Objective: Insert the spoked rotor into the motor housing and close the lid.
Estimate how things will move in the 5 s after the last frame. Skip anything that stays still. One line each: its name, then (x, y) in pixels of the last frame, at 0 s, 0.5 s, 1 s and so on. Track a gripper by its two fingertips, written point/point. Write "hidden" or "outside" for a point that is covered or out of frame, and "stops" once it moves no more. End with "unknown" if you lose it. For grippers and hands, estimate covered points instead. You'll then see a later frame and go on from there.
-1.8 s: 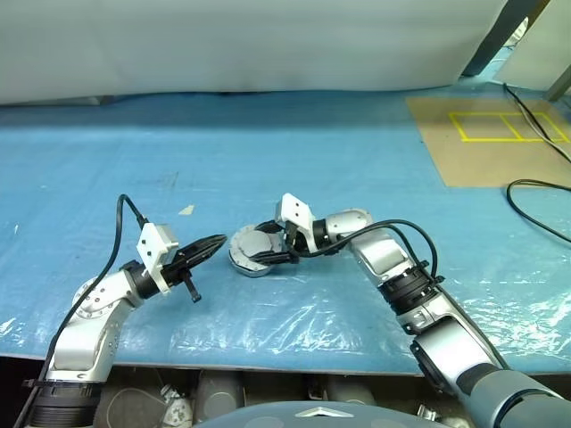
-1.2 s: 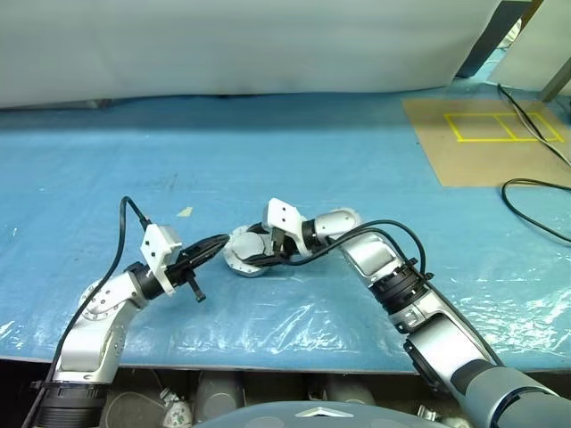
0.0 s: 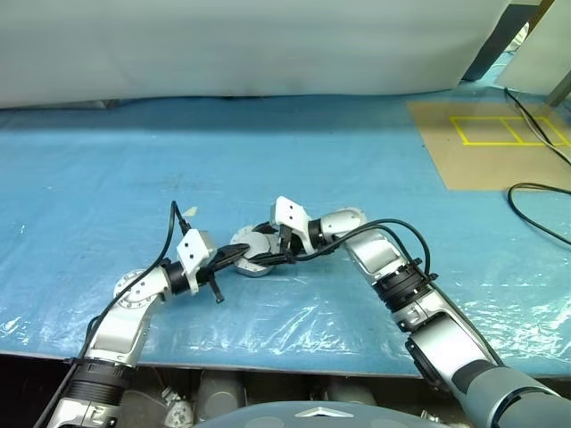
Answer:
round silver lid: (255, 248) (255, 248) (256, 247) (255, 246) (252, 245) (246, 244) (245, 244) (245, 243) (247, 239) (248, 209) (245, 196)
round silver motor housing: (256, 253) (256, 253) (257, 253) (256, 253) (253, 251) (247, 251) (246, 251) (246, 249) (248, 245) (250, 215) (247, 202)
left gripper: (250, 245)/(247, 249) (254, 244)/(251, 249) (254, 241)/(251, 246) (254, 239)/(250, 244) (251, 237)/(248, 241) (251, 232)/(247, 237) (251, 231)/(248, 236) (244, 223)/(241, 228) (222, 204)/(220, 208) (205, 199)/(203, 208) (215, 202)/(215, 214)
right gripper: (248, 260)/(252, 229) (247, 267)/(254, 228) (262, 230)/(274, 208) (270, 239)/(280, 233) (264, 242)/(272, 244) (258, 242)/(263, 250) (259, 239)/(265, 248) (261, 238)/(266, 246) (263, 233)/(269, 243) (268, 205)/(272, 217) (266, 192)/(271, 206)

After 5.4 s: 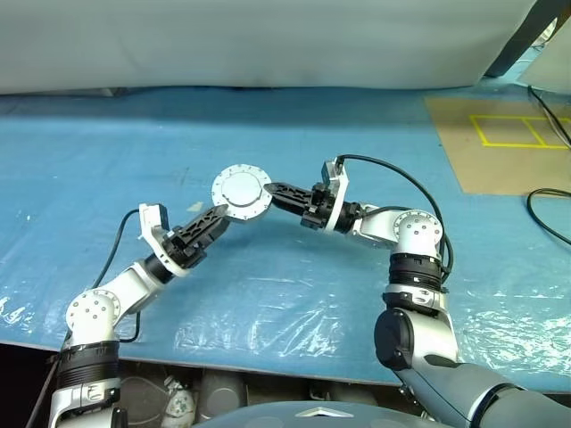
round silver lid: (242, 191) (243, 191) (241, 192) (211, 172) (152, 184) (114, 202) (62, 221) (56, 228) (84, 228) (89, 236) (83, 236)
round silver motor housing: (244, 196) (244, 197) (242, 197) (213, 177) (153, 189) (117, 207) (65, 227) (59, 233) (87, 233) (92, 241) (87, 241)
left gripper: (227, 205)/(229, 219) (248, 183)/(245, 201) (251, 180)/(249, 197) (220, 159)/(220, 176) (160, 171)/(161, 188) (131, 190)/(128, 207) (82, 210)/(80, 227) (71, 214)/(73, 232) (95, 215)/(99, 236) (134, 225)/(137, 243) (211, 220)/(209, 231)
right gripper: (263, 186)/(269, 201) (264, 186)/(269, 200) (262, 184)/(267, 199) (263, 182)/(267, 196) (263, 184)/(268, 196) (261, 188)/(266, 200) (259, 194)/(264, 204) (257, 202)/(262, 209) (255, 209)/(261, 214) (259, 209)/(265, 214) (270, 201)/(275, 206)

